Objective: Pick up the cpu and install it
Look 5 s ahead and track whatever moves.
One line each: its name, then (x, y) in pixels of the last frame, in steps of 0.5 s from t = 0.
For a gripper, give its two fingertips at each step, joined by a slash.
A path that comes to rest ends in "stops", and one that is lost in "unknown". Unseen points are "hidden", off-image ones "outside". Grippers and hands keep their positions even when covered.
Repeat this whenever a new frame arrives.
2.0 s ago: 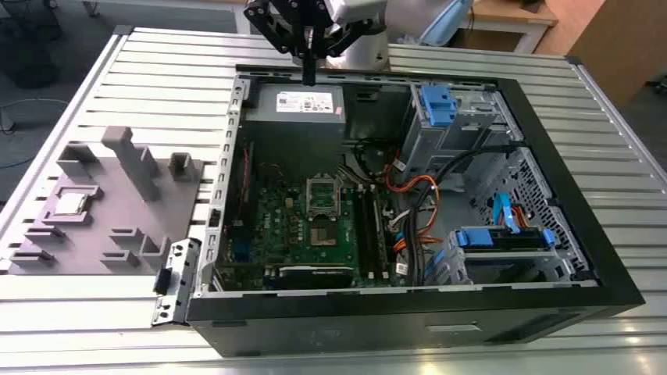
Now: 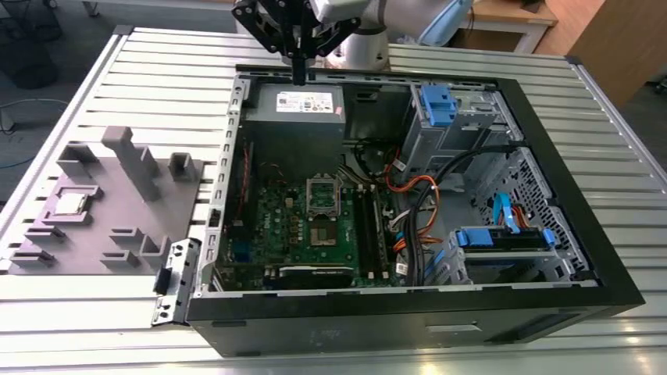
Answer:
gripper: (302, 86)/(301, 86) (290, 86)/(289, 86) (273, 86)/(273, 86) (255, 86)/(255, 86) (237, 86)/(237, 86) (220, 86)/(220, 86) (206, 86)/(205, 86) (194, 86)/(194, 86) (184, 86)/(183, 86) (178, 86)/(178, 86) (178, 86)/(178, 86)

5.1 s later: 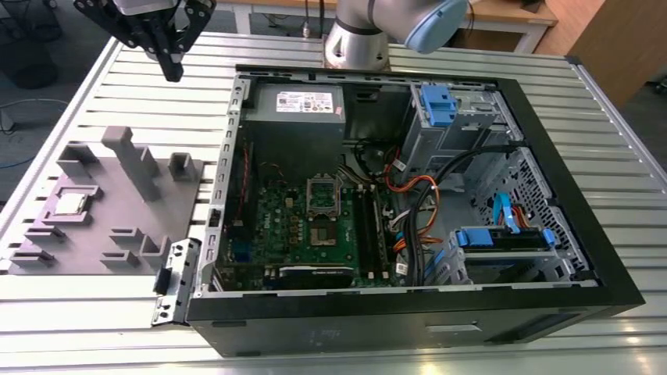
gripper: (178, 86)/(178, 86) (175, 86)/(175, 86) (168, 86)/(168, 86) (162, 85)/(161, 85) (158, 85)/(158, 85) (153, 85)/(152, 85) (146, 85)/(145, 85) (140, 85)/(139, 85) (132, 85)/(131, 85) (120, 85)/(120, 85) (109, 86)/(108, 86)

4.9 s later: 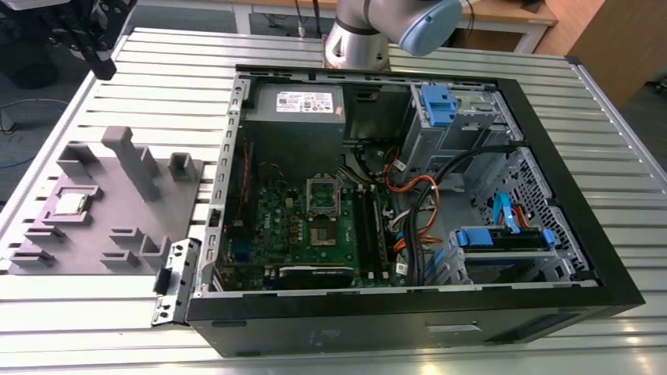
gripper: (111, 86)/(111, 86) (100, 86)/(99, 86) (90, 86)/(89, 86) (80, 86)/(79, 86) (69, 86)/(68, 86) (60, 86)/(60, 86) (60, 86)/(59, 86) (59, 86)/(59, 86) (57, 86)/(56, 86) (54, 89)/(53, 89) (52, 97)/(51, 97)

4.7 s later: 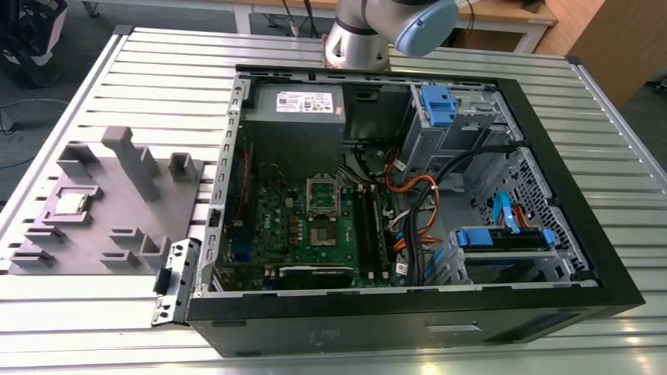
gripper: (53, 92)/(52, 92) (52, 101)/(51, 101) (51, 110)/(51, 110) (49, 119)/(49, 119) (48, 130)/(48, 130) (47, 137)/(46, 137) (46, 144)/(45, 144) (44, 151)/(43, 151) stops

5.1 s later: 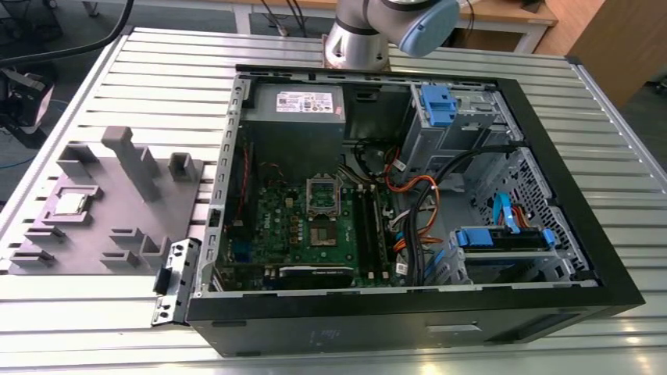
gripper: (44, 155)/(43, 155) (44, 156)/(44, 156) (46, 157)/(46, 157) (46, 157)/(46, 157) (47, 158)/(46, 158) (47, 162)/(47, 162) (49, 165)/(48, 165) stops

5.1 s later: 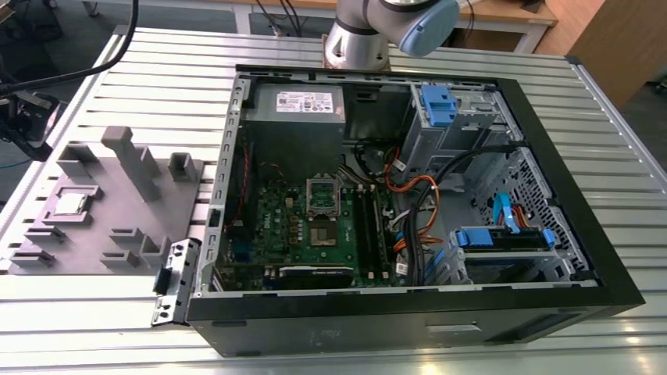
gripper: (50, 167)/(49, 167) (50, 167)/(49, 167) (50, 168)/(50, 168) (50, 168)/(50, 168) (50, 169)/(50, 169) (50, 169)/(50, 169) (50, 170)/(50, 170) (49, 174)/(49, 174) (49, 178)/(49, 178) (52, 182)/(52, 182) (56, 186)/(55, 186)

